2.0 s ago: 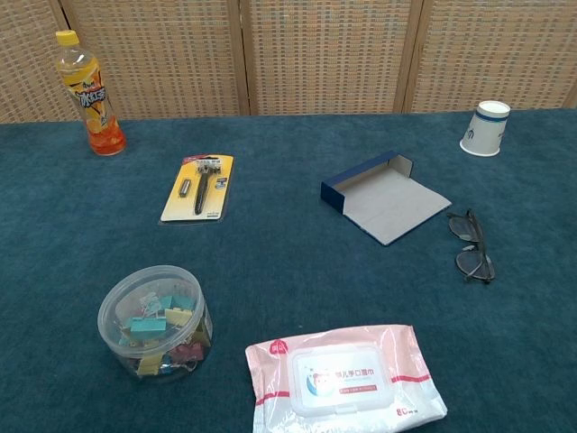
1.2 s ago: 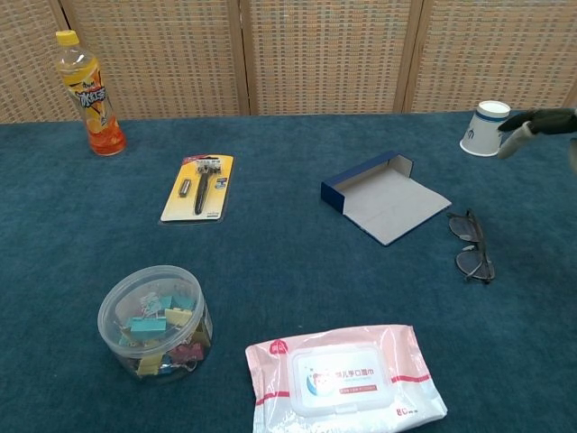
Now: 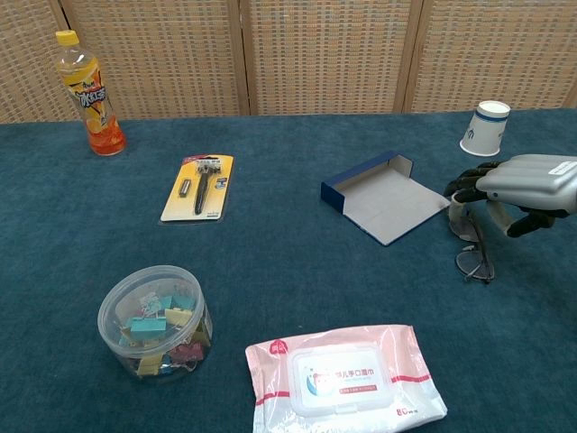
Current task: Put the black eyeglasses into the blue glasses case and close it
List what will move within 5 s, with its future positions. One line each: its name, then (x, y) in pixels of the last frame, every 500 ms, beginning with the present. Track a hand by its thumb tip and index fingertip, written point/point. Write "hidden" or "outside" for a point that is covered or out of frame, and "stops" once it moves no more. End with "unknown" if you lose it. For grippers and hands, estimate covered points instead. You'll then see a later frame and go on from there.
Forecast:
black eyeglasses: (472, 246) (490, 238) (496, 238) (496, 238) (496, 238) (496, 238) (494, 234) (479, 215) (429, 181) (397, 202) (393, 192)
five-fingered robot hand: (489, 203)/(454, 220) (542, 208)/(512, 228) (556, 231)/(518, 199) (517, 228)/(492, 206) (505, 233)/(483, 217) (499, 237)/(488, 229) (496, 233)/(494, 228) (481, 215)/(479, 211) (432, 180)/(429, 176) (398, 200)/(396, 195) (396, 191)/(387, 183)

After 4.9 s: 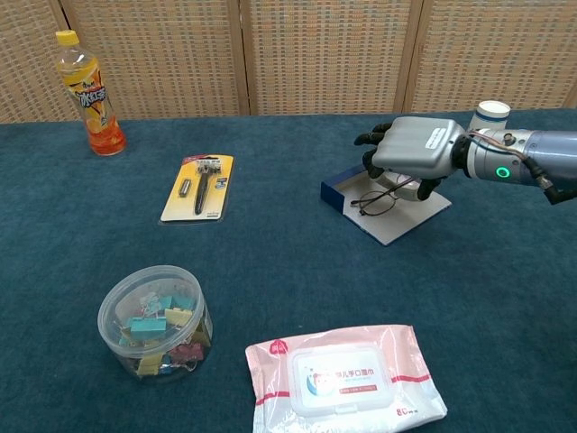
black eyeglasses: (393, 192) (391, 193) (391, 193) (391, 193) (396, 196) (418, 210) (427, 217) (429, 218) (429, 218) (428, 217) (423, 210)
blue glasses case: (385, 198) (385, 198) (385, 198) (385, 198) (390, 200) (413, 213) (420, 218) stops
five-fingered robot hand: (395, 190)/(391, 187) (402, 191)/(371, 170) (391, 171)/(360, 156) (360, 127)/(343, 145) (371, 150)/(362, 168) (407, 154)/(399, 160) (445, 160)/(404, 106) (485, 215)/(434, 142) (461, 235)/(411, 162) (457, 240)/(408, 168) (452, 223)/(409, 152)

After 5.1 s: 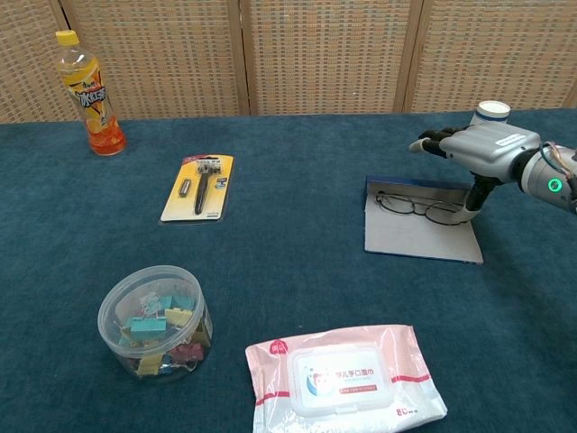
black eyeglasses: (422, 208) (424, 206) (424, 206) (424, 206) (424, 206) (424, 205) (423, 202) (423, 196) (422, 191) (428, 209) (443, 237)
blue glasses case: (421, 219) (421, 219) (421, 219) (421, 219) (421, 219) (421, 219) (421, 213) (421, 202) (420, 194) (428, 209) (445, 234)
five-fingered robot hand: (451, 219)/(409, 149) (444, 208)/(407, 139) (430, 242)/(383, 161) (418, 256)/(390, 213) (414, 260)/(388, 219) (415, 261)/(391, 224) (415, 253)/(399, 226) (418, 232)/(410, 214) (424, 209)/(415, 197) (441, 206)/(432, 198) (466, 218)/(456, 211)

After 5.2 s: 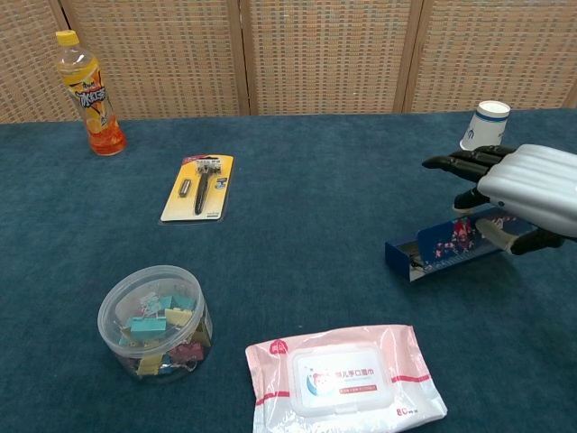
blue glasses case: (453, 242) (453, 249) (451, 251) (453, 251) (453, 251) (453, 251) (461, 256) (473, 264) (480, 267) stops
five-fingered robot hand: (477, 223)/(465, 216) (462, 221)/(452, 216) (456, 229)/(445, 220) (453, 241)/(391, 170) (485, 248)/(409, 171) (530, 275)/(430, 218) (503, 275)/(433, 235) (503, 276)/(430, 231) (518, 264)/(428, 203) (532, 243)/(438, 171) outside

